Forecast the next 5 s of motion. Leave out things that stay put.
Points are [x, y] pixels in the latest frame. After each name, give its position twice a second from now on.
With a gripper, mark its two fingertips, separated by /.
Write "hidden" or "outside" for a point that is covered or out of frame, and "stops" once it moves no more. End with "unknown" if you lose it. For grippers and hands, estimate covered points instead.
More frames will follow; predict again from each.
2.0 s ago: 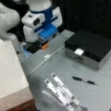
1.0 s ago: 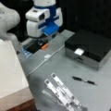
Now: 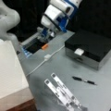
white spiral notebook: [4, 70] [4, 70] [4, 70] [4, 70] [4, 70] [4, 70] [4, 70] [4, 70] [10, 68] [26, 60] [40, 58]
gripper: [43, 38]/[49, 39] [38, 38]/[43, 41] [29, 42]/[34, 46] [23, 44]/[27, 47] [9, 48]/[14, 52] [1, 50]/[7, 53] [0, 50]/[7, 53] [3, 52]/[6, 54] [10, 50]/[10, 51] [26, 43]/[26, 43] [40, 43]/[40, 43]

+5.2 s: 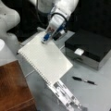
white spiral notebook: [46, 59] [50, 62] [52, 70] [53, 76] [57, 83] [62, 90] [66, 96] stops
gripper: [43, 43]/[43, 43] [48, 46]/[47, 47] [50, 56]/[50, 56] [51, 62]/[50, 62] [52, 65]/[52, 66] [53, 65]/[52, 66] [55, 64]/[50, 68] [56, 64]/[48, 69] [55, 58]/[49, 63] [49, 52]/[47, 56] [43, 48]/[48, 48]

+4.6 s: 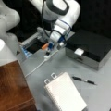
gripper: [48, 52]/[47, 55] [42, 48]/[48, 47] [38, 41]/[47, 38] [37, 39]/[47, 35] [33, 39]/[43, 34] [30, 40]/[39, 35] [34, 41]/[36, 39] [39, 44]/[39, 44] [42, 49]/[42, 49] [42, 51]/[42, 51] [43, 53]/[43, 53]

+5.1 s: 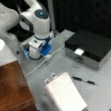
gripper: [43, 53]/[43, 53] [43, 55]/[43, 55] [44, 57]/[44, 57] [45, 58]/[45, 58] [45, 59]/[45, 59] [41, 53]/[41, 53] [42, 49]/[42, 49] [43, 46]/[43, 46] [41, 47]/[47, 42] [46, 45]/[55, 37] [59, 41]/[68, 31]

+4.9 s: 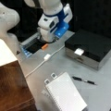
gripper: [56, 40]/[65, 31] [67, 47]/[76, 35] [73, 56]/[81, 43] [75, 54]/[83, 42] [75, 56]/[81, 43] [75, 55]/[80, 42] [76, 56]/[81, 43] [76, 59]/[81, 46] [77, 58]/[82, 45] stops

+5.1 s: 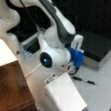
black box lid with white tab: [90, 42] [90, 42] [90, 42] [90, 42] [91, 40] [92, 38] [92, 36] [94, 33] [96, 30] [97, 28] [98, 26]
gripper: [78, 57]/[82, 46] [79, 53]/[80, 50] [80, 51]/[80, 50] [80, 50]/[80, 49] [81, 47]/[81, 46] [82, 44]/[82, 43] [83, 39]/[83, 39] [85, 34]/[85, 33] [90, 26]/[90, 26] [93, 21]/[93, 20] [94, 18]/[94, 17]

